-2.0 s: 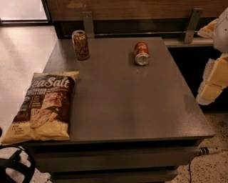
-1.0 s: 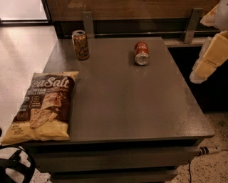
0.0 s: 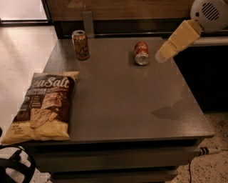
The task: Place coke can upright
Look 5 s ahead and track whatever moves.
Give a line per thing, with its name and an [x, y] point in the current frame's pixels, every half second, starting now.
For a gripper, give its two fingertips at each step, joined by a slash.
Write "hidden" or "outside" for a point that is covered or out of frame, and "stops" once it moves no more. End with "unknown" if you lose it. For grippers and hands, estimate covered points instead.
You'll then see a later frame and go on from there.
robot gripper: [159, 60]/[199, 24] [154, 53]/[205, 30] [155, 42]/[212, 36] [156, 34]/[212, 32] [150, 32]/[206, 30] [137, 29]/[189, 26] [125, 28]/[176, 25] [120, 30]/[168, 25] [120, 33]/[166, 28] [121, 37]/[165, 32] [121, 40]/[164, 35]

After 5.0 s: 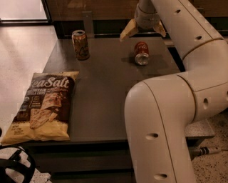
red coke can: [142, 54] [142, 54] [142, 54] [142, 54] [142, 54] [142, 54] [142, 54] [141, 53] [140, 53] [140, 53] [143, 49]
robot gripper: [121, 40]/[164, 35] [124, 41]/[167, 37] [124, 43]/[167, 40] [123, 45]/[166, 41] [122, 48]/[165, 44] [121, 50]/[162, 45] [122, 53]/[159, 48] [126, 53]/[154, 49] [130, 54]/[148, 50] [130, 54]/[148, 50] [133, 50]/[151, 46]

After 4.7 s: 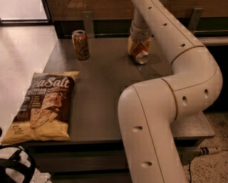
red coke can: [140, 53] [145, 47] [150, 42] [154, 37] [158, 33] [156, 31] [153, 31] [151, 33] [149, 37] [149, 41] [149, 43]
robot gripper: [130, 54]/[148, 50] [135, 47]/[153, 44] [139, 42]/[156, 38] [143, 36]/[158, 33] [146, 32]/[160, 28] [145, 30]/[157, 27] [143, 31]/[154, 27] [141, 34]/[152, 28] [141, 38]/[151, 30] [141, 42]/[151, 34] [141, 44]/[151, 36]

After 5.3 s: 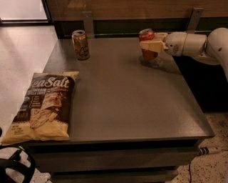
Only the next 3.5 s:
red coke can: [148, 44] [145, 45] [142, 45] [140, 46] [141, 46] [141, 46] [140, 46] [145, 48]
robot gripper: [141, 45]/[150, 36] [138, 46]/[147, 37] [135, 46]/[144, 38] [134, 47]/[142, 38] [135, 47]/[143, 39] [135, 48]/[143, 39] [134, 50]/[142, 39] [135, 57]/[141, 36]

